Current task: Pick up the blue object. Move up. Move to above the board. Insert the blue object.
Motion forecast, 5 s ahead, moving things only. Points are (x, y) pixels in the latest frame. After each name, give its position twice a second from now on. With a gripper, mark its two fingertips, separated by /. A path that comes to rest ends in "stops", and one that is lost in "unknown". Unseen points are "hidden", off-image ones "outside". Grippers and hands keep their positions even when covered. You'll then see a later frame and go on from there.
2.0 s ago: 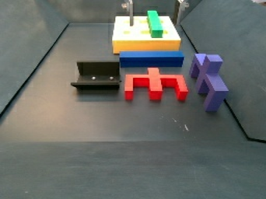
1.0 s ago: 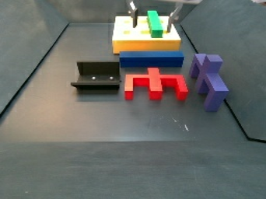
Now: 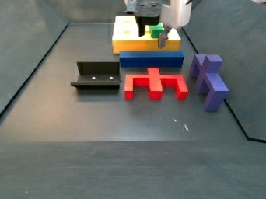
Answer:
blue rectangular bar: (152, 59) (152, 59) (152, 59) (152, 59) (152, 59) (152, 59) (152, 59) (151, 59) (151, 60) (149, 59) (150, 46)
gripper: (141, 35)/(160, 46) (146, 39)/(156, 52) (158, 44)/(164, 57) (159, 48)/(165, 62) (156, 49)/(161, 63) (154, 51)/(158, 65) (153, 53)/(156, 67) (153, 56)/(155, 63) (153, 56)/(154, 63) (151, 55)/(153, 62) (153, 43)/(155, 49)

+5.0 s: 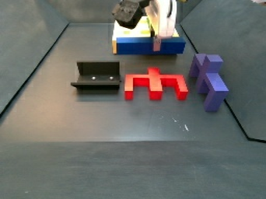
blue rectangular bar: (150, 46) (153, 15) hidden hidden hidden hidden hidden hidden hidden (140, 1) (137, 7)
gripper: (153, 43)/(155, 49) (156, 3)/(159, 7) outside outside outside outside outside outside outside outside (131, 1)/(142, 2)

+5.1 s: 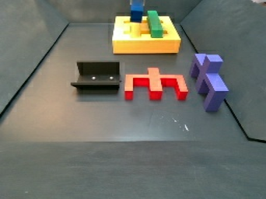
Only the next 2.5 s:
blue rectangular bar: (137, 8) (137, 15) (137, 21) (137, 23) stops
gripper: (131, 3)/(141, 4) (131, 11)/(141, 12) (130, 18)/(139, 19) (130, 20)/(140, 20) (129, 20)/(139, 20) (129, 23)/(139, 23)

